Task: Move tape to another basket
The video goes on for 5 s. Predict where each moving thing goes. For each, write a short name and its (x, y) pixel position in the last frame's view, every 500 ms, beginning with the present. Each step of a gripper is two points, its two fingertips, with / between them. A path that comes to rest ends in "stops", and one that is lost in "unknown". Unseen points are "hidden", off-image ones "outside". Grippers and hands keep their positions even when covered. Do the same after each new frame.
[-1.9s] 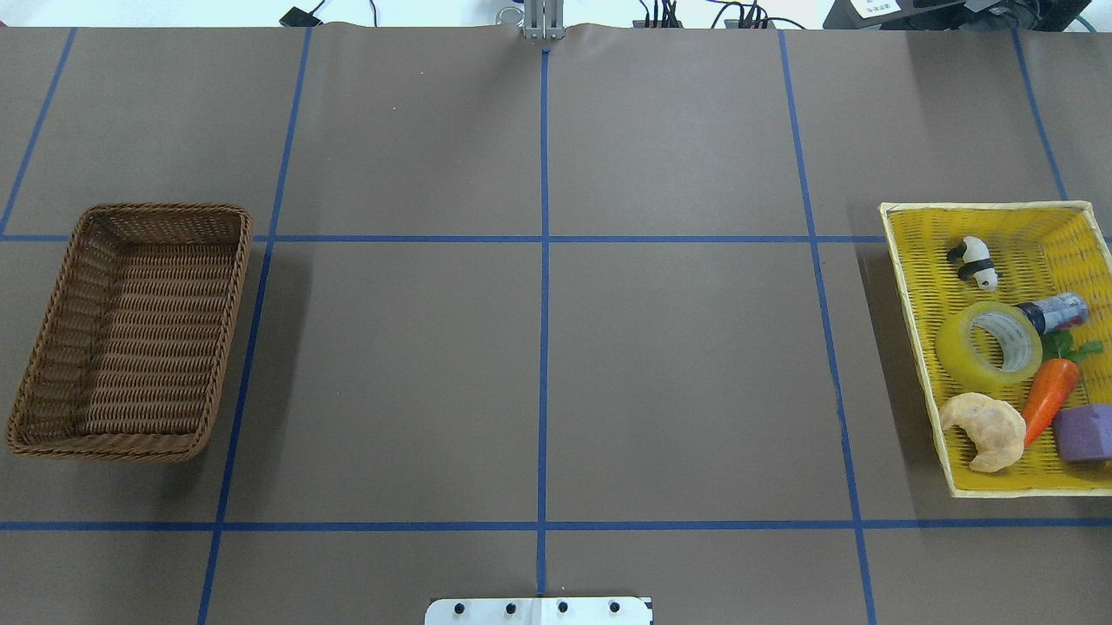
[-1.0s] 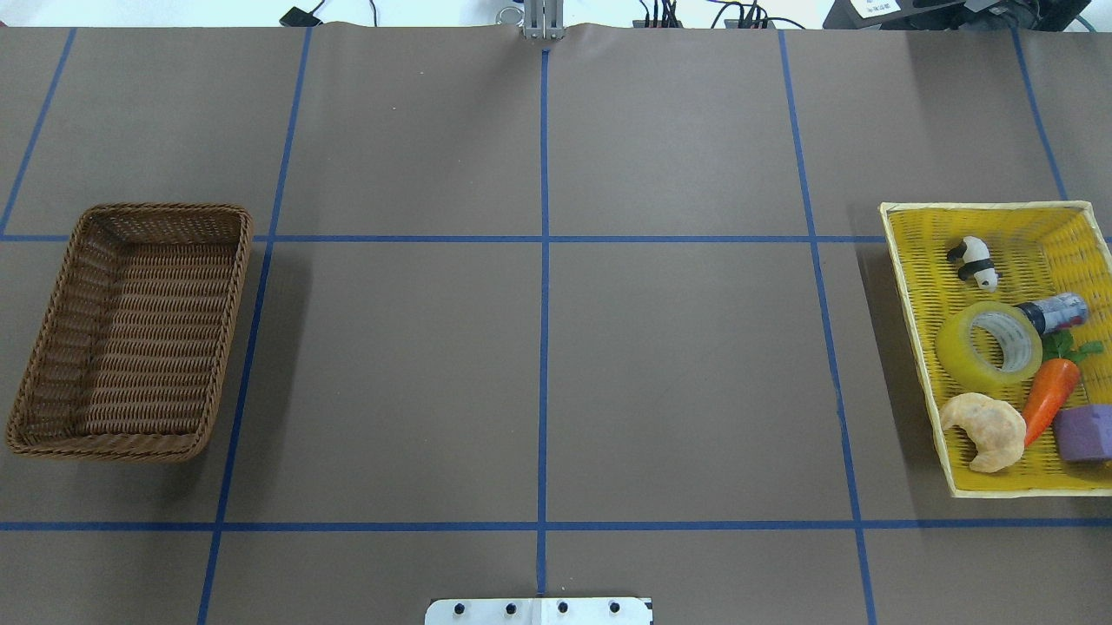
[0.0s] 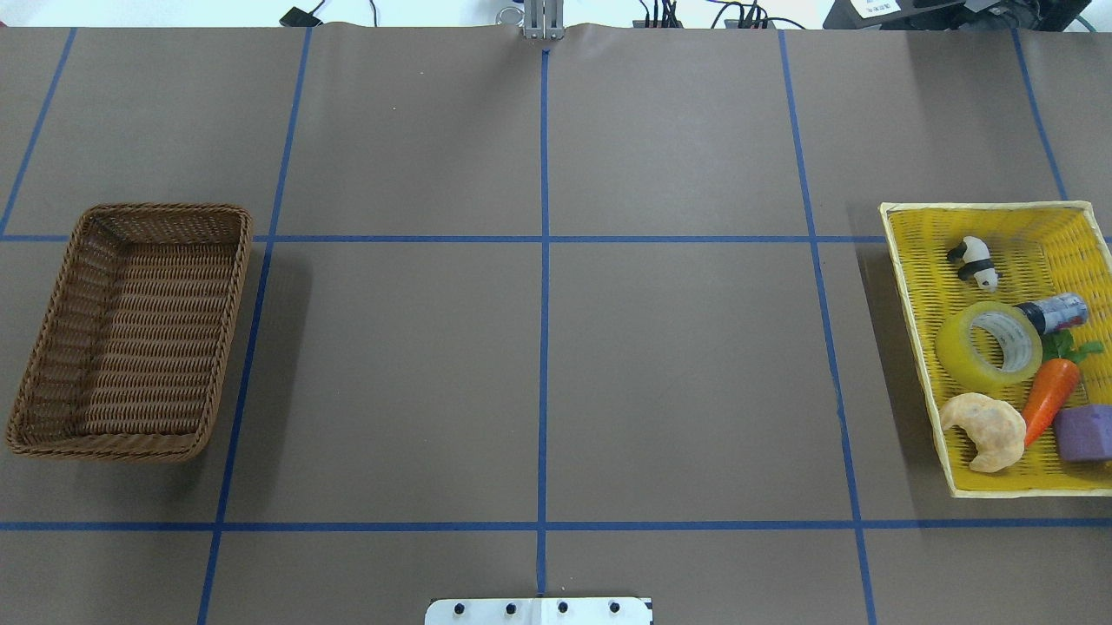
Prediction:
robot's right gripper: outside outside (1029, 207)/(1094, 219) (953, 252)/(1015, 266) (939, 271)/(1000, 283) (930, 301)/(986, 308) (936, 318)/(992, 324) (938, 328)/(992, 333) (931, 339)/(986, 344) (939, 346)/(992, 351) (947, 352)/(964, 354)

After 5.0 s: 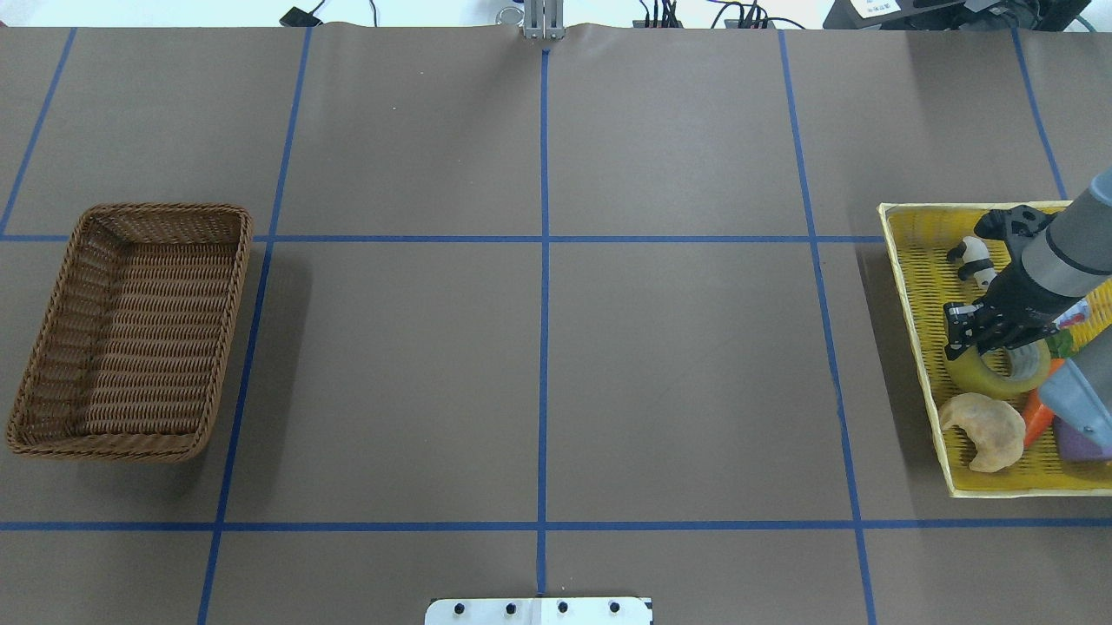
yellow tape roll: (997, 354) (1014, 328) (1032, 274) (978, 218) (924, 162) (871, 108) (821, 118) (732, 142) (671, 154) (636, 163) (593, 185)
robot's left gripper: outside outside outside outside outside outside outside/(29, 69) (51, 42)/(103, 52) (173, 75)/(215, 56) (318, 124)/(355, 72) (412, 140)/(442, 67)
robot's right gripper: (947, 353)/(965, 354) (966, 318)/(982, 321) (987, 260)/(1001, 264) (926, 177)/(939, 183) (866, 110)/(878, 117) (834, 101)/(845, 106) (773, 117)/(784, 118) (691, 137)/(701, 139) (641, 139)/(650, 145) (623, 133)/(629, 144) (579, 160)/(583, 170)

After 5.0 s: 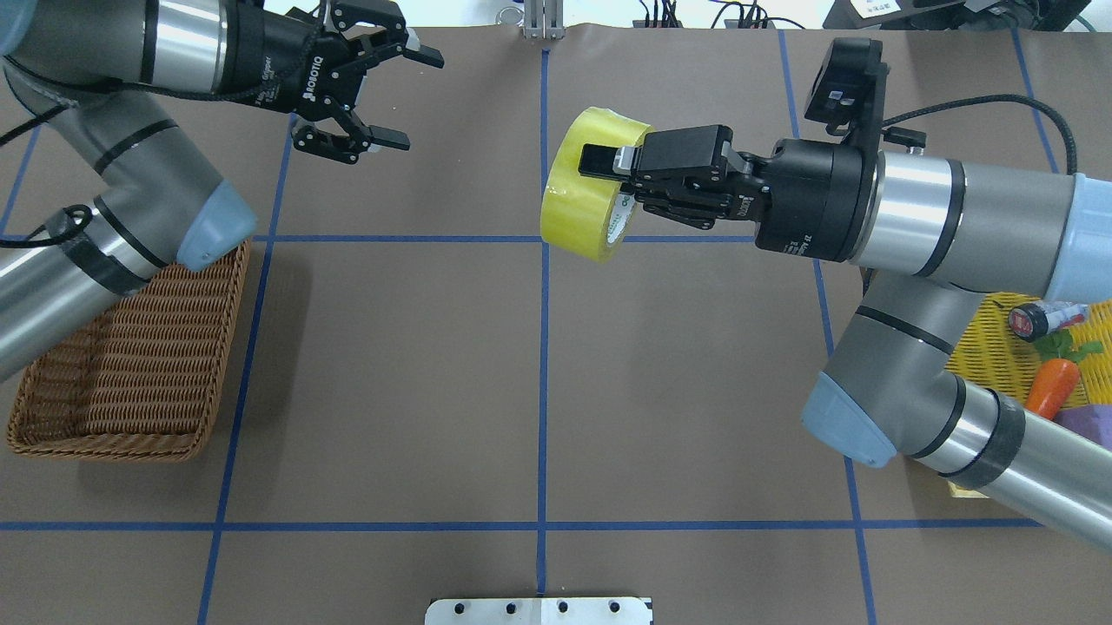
yellow tape roll: (594, 184) (582, 190) (574, 185) (572, 184) (575, 188) (578, 191) (576, 191) (575, 191) (573, 193) (573, 196) (584, 186)
robot's left gripper: (406, 139)/(437, 66) (442, 156)/(453, 82) (488, 209)/(502, 141) (530, 232)/(549, 160) (531, 234)/(551, 161) (533, 237)/(550, 163) (544, 238)/(559, 176) (551, 241)/(565, 183) (563, 246)/(575, 203) (568, 242)/(577, 210) (569, 239)/(576, 214)
robot's right gripper: (581, 158)/(585, 169) (569, 166)/(573, 176) (560, 157)/(564, 167) (560, 161)/(564, 172) (562, 165)/(565, 175) (562, 166)/(567, 176) (560, 165)/(565, 176) (559, 166)/(563, 176) (557, 166)/(561, 177) (557, 170)/(562, 181) (555, 176)/(560, 186)

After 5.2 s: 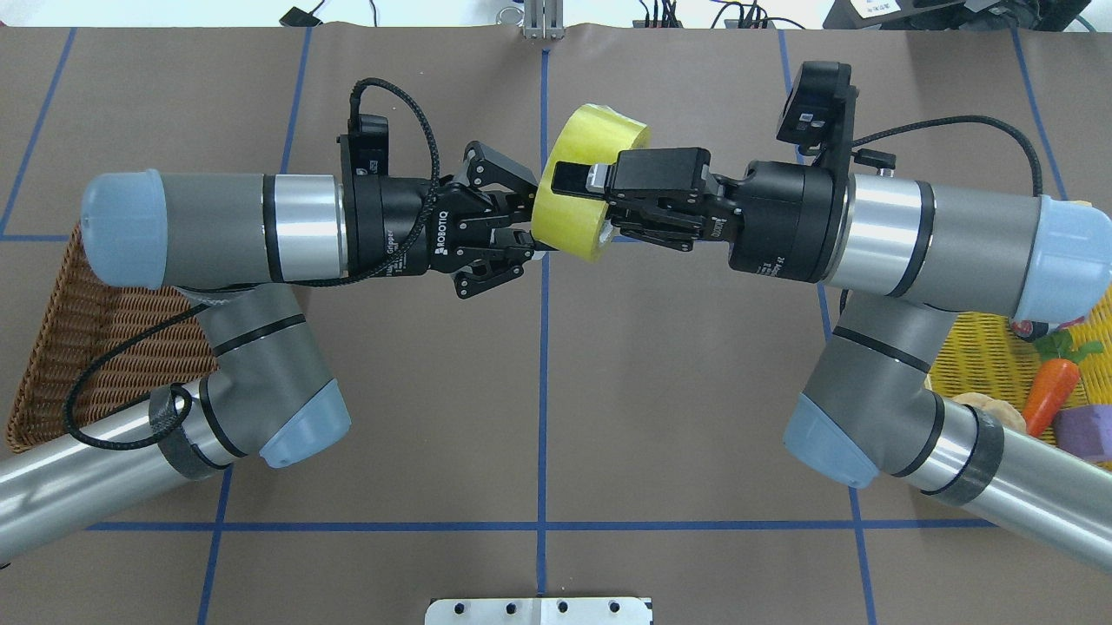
yellow tape roll: (589, 181) (592, 179) (585, 182) (572, 186) (519, 137) (360, 38) (173, 9) (35, 45) (36, 150) (55, 203) (125, 257)
robot's left gripper: (571, 237)/(579, 212) (573, 235)/(579, 215) (568, 240)/(574, 220) (558, 243)/(564, 224) (503, 193)/(510, 174) (343, 73)/(348, 54) outside outside outside (29, 230)/(48, 228) (86, 266)/(105, 263)
robot's right gripper: (552, 177)/(559, 192) (563, 155)/(577, 203) (584, 142)/(596, 192) (653, 123)/(662, 173) (783, 90)/(794, 134) (915, 62)/(936, 96) (1007, 14)/(1046, 41) (1055, 44)/outside (1074, 109)/outside (1083, 143)/outside (1075, 162)/outside

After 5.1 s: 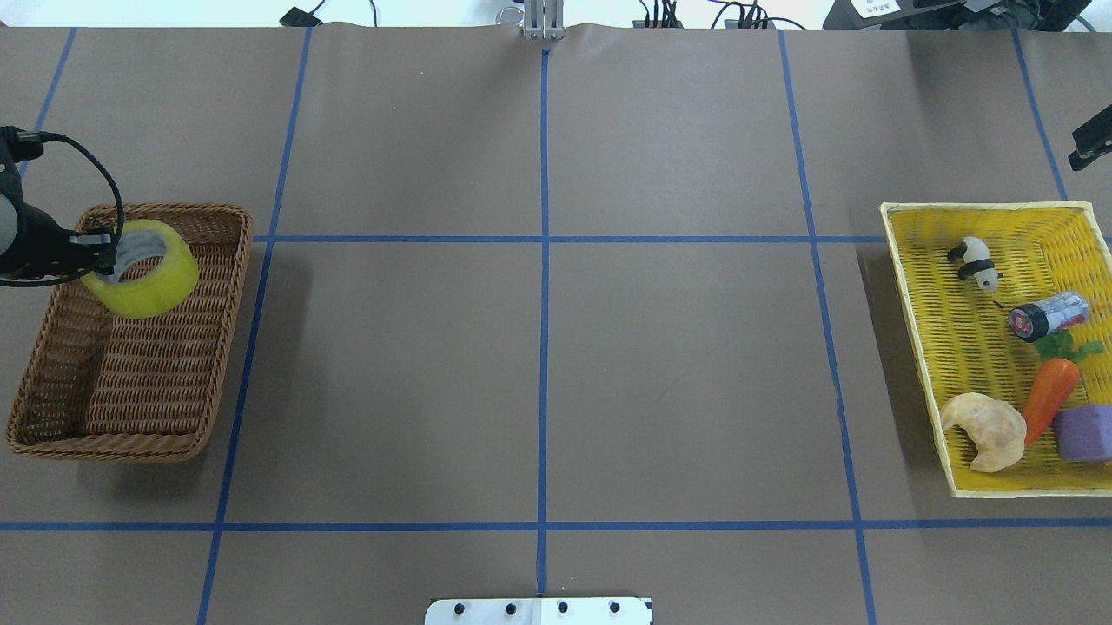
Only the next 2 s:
yellow tape roll: (141, 269) (156, 330) stops
robot's left gripper: (88, 270)/(107, 267) (25, 291)/(99, 285) outside outside outside
robot's right gripper: (1076, 164)/outside (1082, 177)/outside (1097, 190)/outside outside outside

